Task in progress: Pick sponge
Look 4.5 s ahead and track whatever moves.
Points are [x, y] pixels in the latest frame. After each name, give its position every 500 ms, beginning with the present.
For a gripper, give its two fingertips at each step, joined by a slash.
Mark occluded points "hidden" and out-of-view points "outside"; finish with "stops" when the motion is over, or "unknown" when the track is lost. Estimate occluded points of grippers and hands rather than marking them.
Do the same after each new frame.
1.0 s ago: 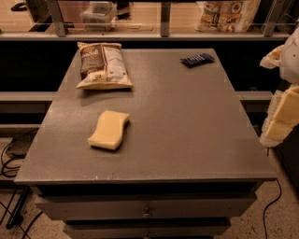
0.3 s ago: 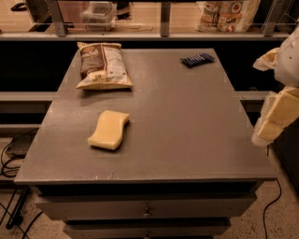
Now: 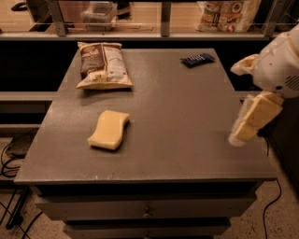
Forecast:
yellow sponge: [109, 130] [109, 130] [109, 130] [109, 130] [109, 130] [109, 130] [109, 130] [105, 134] [108, 127] [124, 106]
robot gripper: [232, 70]/[234, 142] [203, 70]/[202, 138] [198, 72]/[197, 139] [173, 80]/[171, 143] [149, 88]/[145, 147] [129, 98]/[123, 155] [114, 106]/[103, 162] [106, 116]/[95, 155] [107, 111]/[99, 142] [120, 88]/[115, 118]

